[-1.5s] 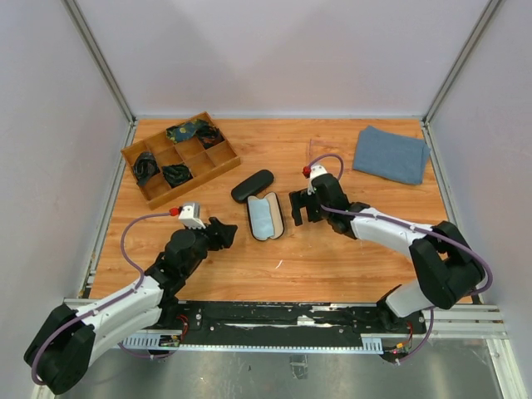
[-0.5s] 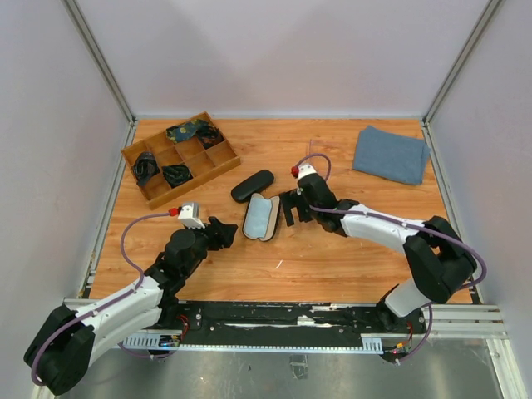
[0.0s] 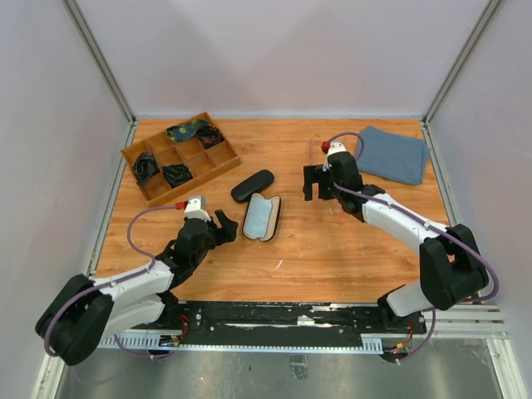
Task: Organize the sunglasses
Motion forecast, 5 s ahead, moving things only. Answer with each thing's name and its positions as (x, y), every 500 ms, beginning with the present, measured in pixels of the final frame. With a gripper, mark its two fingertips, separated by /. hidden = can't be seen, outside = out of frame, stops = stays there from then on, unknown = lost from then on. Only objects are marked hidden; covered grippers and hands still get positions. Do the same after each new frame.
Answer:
robot's left gripper: (216, 225)/(236, 222) (220, 222)/(241, 219) (223, 224)/(243, 221) (227, 225)/(247, 223) (230, 226)/(250, 224) (221, 225)/(242, 222) (214, 227)/(235, 224) stops
robot's right gripper: (305, 189)/(332, 184) (307, 193)/(333, 188) (307, 193)/(334, 188) (307, 194)/(334, 188) (307, 193)/(334, 188) (304, 174)/(327, 169) (301, 156)/(316, 153) (301, 159)/(312, 156) (305, 160)/(313, 158) stops

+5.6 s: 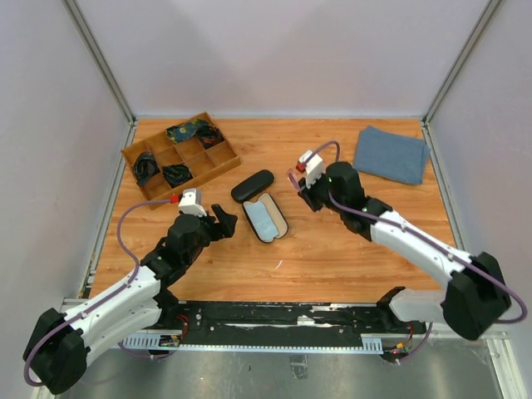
pink sunglasses with purple lenses: (300, 185) (287, 228) (278, 256) (282, 257) (289, 258) (287, 263) (283, 275) (282, 274) (282, 275) (282, 274) (283, 269)
robot's left gripper: (214, 218)/(235, 215) (222, 211)/(245, 211) (235, 214)/(260, 219) (258, 222)/(282, 231) (270, 230)/(290, 245) (258, 205)/(284, 215) (273, 197)/(298, 209) (289, 205)/(311, 221) (285, 219)/(305, 236) (283, 229)/(303, 246) (283, 236)/(304, 252)
robot's right gripper: (298, 193)/(299, 191) (290, 242)/(290, 239) (289, 259)/(289, 256) (290, 261)/(290, 258) (293, 261)/(293, 258) (292, 266)/(292, 263) (290, 279)/(289, 276) (290, 281)/(289, 279) (291, 275)/(290, 273) (293, 271)/(292, 269) (294, 268)/(293, 265)

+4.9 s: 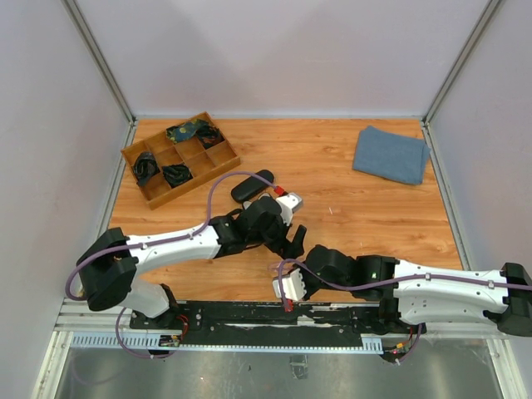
pink sunglasses with purple lenses: (283, 269) (283, 267) (281, 250) hidden (281, 217) (280, 217) (279, 217) (279, 217) (278, 218) (274, 220) (271, 221)
robot's left gripper: (283, 236)/(304, 253) (271, 219)/(296, 232) (226, 211)/(253, 212) (217, 225)/(242, 220) (222, 224)/(247, 218) (225, 224)/(250, 219) (228, 220)/(251, 215) (230, 220)/(250, 216) (230, 222)/(248, 217) (229, 224)/(246, 220) (229, 226)/(246, 221)
robot's right gripper: (294, 268)/(293, 265) (294, 265)/(293, 263) (293, 251)/(293, 248) (282, 220)/(283, 218) (282, 215)/(283, 214) (276, 215)/(278, 214) (275, 216)/(277, 214) (274, 216)/(276, 215) (274, 217)/(275, 216) (272, 219)/(274, 218) (265, 222)/(267, 220)

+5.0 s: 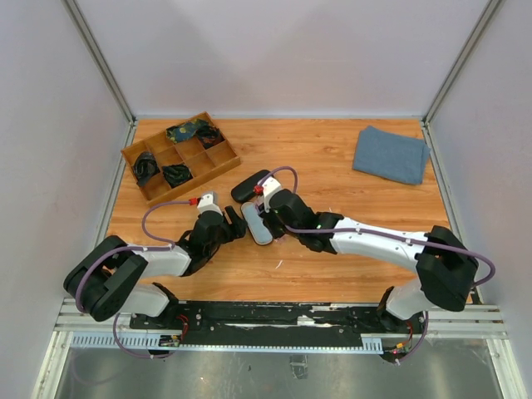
robot's left gripper: (229, 226)/(246, 221) (229, 225)/(246, 221) (231, 224)/(247, 220) (233, 224)/(249, 220) (235, 224)/(250, 220) (237, 223)/(251, 220) (238, 223)/(252, 220) (239, 223)/(253, 220) stops
robot's right gripper: (265, 222)/(266, 220) (257, 223)/(259, 221) (254, 218)/(256, 217) (256, 216)/(258, 215) (255, 217)/(257, 217) (256, 219)/(258, 218) (255, 217)/(257, 217) (257, 217)/(258, 217) (255, 217)/(260, 216) (255, 216)/(262, 214) (257, 214)/(266, 211)

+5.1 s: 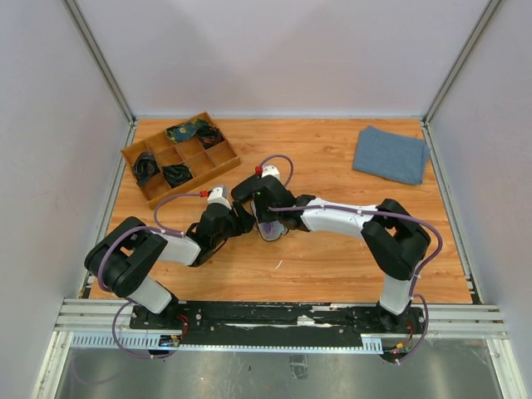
robot's right gripper: (258, 213)/(267, 210) (260, 203)/(271, 200) (284, 199)/(303, 195) (282, 208)/(297, 203) (276, 211)/(289, 206) (276, 210)/(286, 206) (277, 210)/(284, 207) stops

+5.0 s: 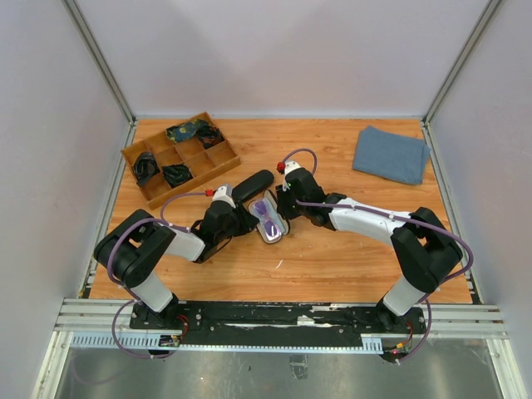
robot's right gripper: (278, 210)/(282, 208) (276, 211)/(280, 209) (273, 212)/(277, 210) (267, 214)/(272, 211) (263, 216)/(270, 212) (261, 216)/(268, 212) (253, 221)/(261, 217) (251, 224)/(263, 217) (255, 214)/(279, 206) (252, 217)/(276, 212) (253, 215)/(269, 214)

